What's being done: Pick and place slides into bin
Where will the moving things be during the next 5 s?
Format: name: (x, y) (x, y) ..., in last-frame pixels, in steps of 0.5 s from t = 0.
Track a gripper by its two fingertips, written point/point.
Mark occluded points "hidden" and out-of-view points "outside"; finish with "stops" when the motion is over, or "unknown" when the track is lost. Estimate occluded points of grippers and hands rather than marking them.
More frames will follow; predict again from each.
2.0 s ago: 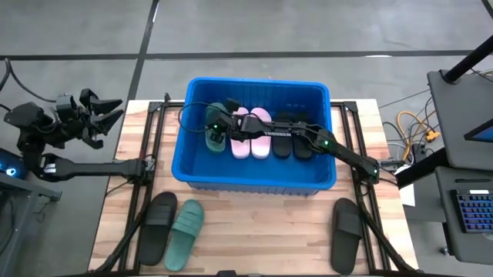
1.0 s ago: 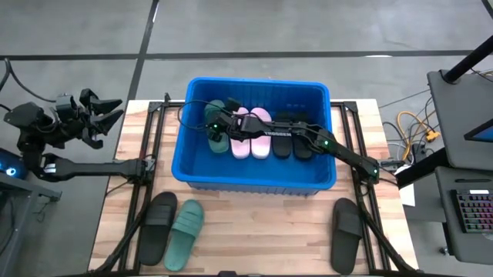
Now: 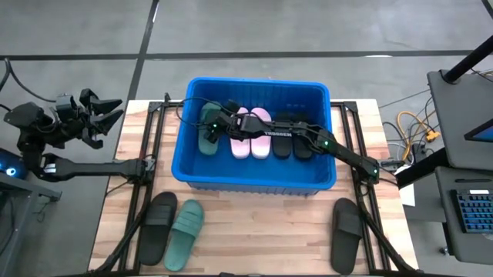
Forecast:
robot's left gripper: (136, 102)/(138, 111) (136, 102)/(138, 111) (137, 103)/(138, 111) (144, 106)/(146, 115) (144, 100)/(147, 108) (155, 102)/(158, 110) (162, 103)/(165, 111) (163, 104)/(166, 111) (174, 105)/(176, 112) (213, 141)/(210, 149) (250, 163)/(243, 173)
robot's right gripper: (211, 119)/(216, 111) (212, 121)/(219, 113) (206, 95)/(212, 87) (262, 99)/(262, 95) (298, 122)/(298, 122) (310, 130)/(310, 130) (320, 133)/(320, 133) (342, 125)/(342, 125) (337, 128)/(337, 128) (337, 129)/(337, 129) (333, 131)/(333, 131)

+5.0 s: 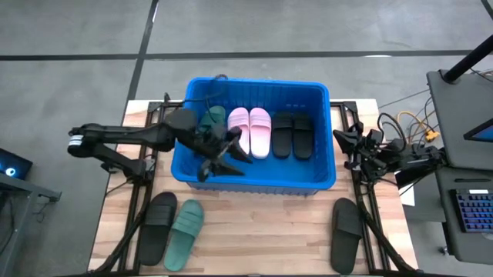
green slide: (184, 235) (184, 235) (184, 235) (184, 235) (184, 235) (184, 235) (184, 235) (182, 239) (185, 249) (216, 235) (230, 204)
robot's left gripper: (250, 163)/(243, 173) (263, 148)/(250, 159) (239, 172)/(235, 185) (202, 193)/(203, 206) (191, 214)/(191, 228) (186, 224)/(185, 238) (184, 219)/(184, 232) (184, 226)/(184, 227) (189, 232)/(189, 232) (221, 218)/(221, 218) (229, 185)/(229, 185)
robot's right gripper: (333, 131)/(333, 131) (331, 133)/(331, 133) (328, 135)/(328, 135) (327, 136)/(327, 136) (324, 138)/(325, 138) stops

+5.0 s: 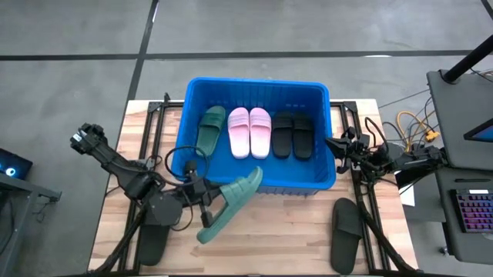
green slide: (230, 204) (233, 169) (228, 138) (225, 117) (224, 117) (218, 119) (210, 121) stops
robot's left gripper: (229, 185)/(229, 185) (229, 153)/(229, 153) (229, 121)/(229, 121) (222, 98)/(222, 98) (224, 104)/(224, 104) (218, 107)/(218, 107) (209, 108)/(209, 108) (208, 108)/(208, 108) (207, 109)/(207, 110) (205, 107)/(208, 116) (200, 108)/(203, 118)
robot's right gripper: (324, 139)/(324, 139) (324, 139)/(324, 139) (324, 136)/(324, 136) (329, 127)/(329, 127) stops

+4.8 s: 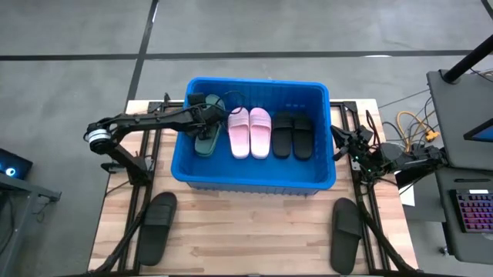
robot's left gripper: (203, 107)/(205, 116) (199, 110)/(201, 119) (201, 110)/(204, 121) (201, 122)/(203, 132) (185, 147)/(186, 152) (180, 160)/(181, 164) (186, 158)/(188, 164) (191, 159)/(193, 165) (185, 156)/(185, 163) (180, 155)/(179, 164) (177, 152)/(176, 160)
robot's right gripper: (331, 126)/(331, 126) (330, 126)/(330, 126) (330, 127)/(330, 127) (330, 127)/(330, 127) (330, 127)/(330, 127) (330, 126)/(330, 126) (338, 137)/(337, 134) (326, 154)/(322, 147) (319, 168)/(317, 162) (324, 217)/(327, 211) (332, 246)/(336, 240)

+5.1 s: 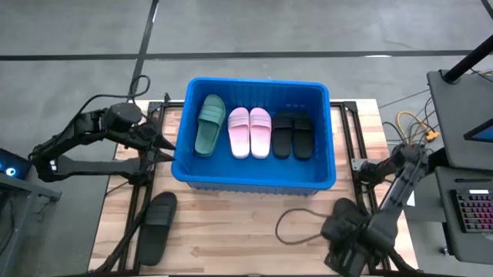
large black slide: (346, 235) (346, 235) (346, 235) (346, 235) (340, 231) (334, 239) (314, 248) (287, 233) (269, 205) (258, 172) (255, 143)
robot's left gripper: (176, 150)/(176, 159) (171, 138)/(172, 148) (169, 137)/(170, 147) (171, 137)/(172, 146) (176, 137)/(178, 146) (176, 137)/(177, 146) (175, 136)/(176, 146) (176, 136)/(176, 146) (175, 136)/(176, 146) (178, 129)/(178, 139) (176, 123)/(177, 132)
robot's right gripper: (333, 247)/(337, 241) (339, 233)/(344, 226) (341, 239)/(346, 230) (342, 231)/(347, 222) (344, 222)/(350, 216) (346, 226)/(346, 226) (322, 237)/(322, 237) (291, 215)/(291, 215) (264, 180)/(264, 180) (252, 152)/(252, 152) (249, 124)/(249, 123)

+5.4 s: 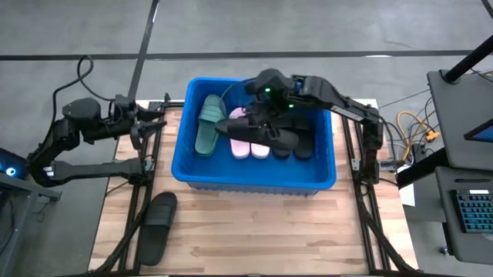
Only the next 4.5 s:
large black slide: (257, 132) (249, 139) (245, 142) (239, 150) (234, 158) (231, 166) (231, 167) stops
robot's left gripper: (175, 115)/(177, 123) (172, 109)/(177, 116) (173, 107)/(178, 113) (174, 107)/(180, 113) (175, 107)/(181, 113) (177, 107)/(183, 113) (179, 107)/(185, 113) (179, 108)/(185, 113) (180, 108)/(186, 114) (182, 111)/(187, 117)
robot's right gripper: (245, 119)/(245, 119) (233, 129)/(233, 129) (232, 131)/(232, 131) (224, 143)/(224, 143) (219, 152)/(219, 152) (220, 159)/(220, 159) (220, 161)/(219, 160) (223, 163)/(219, 158) (230, 148)/(226, 142) (241, 105)/(241, 100)

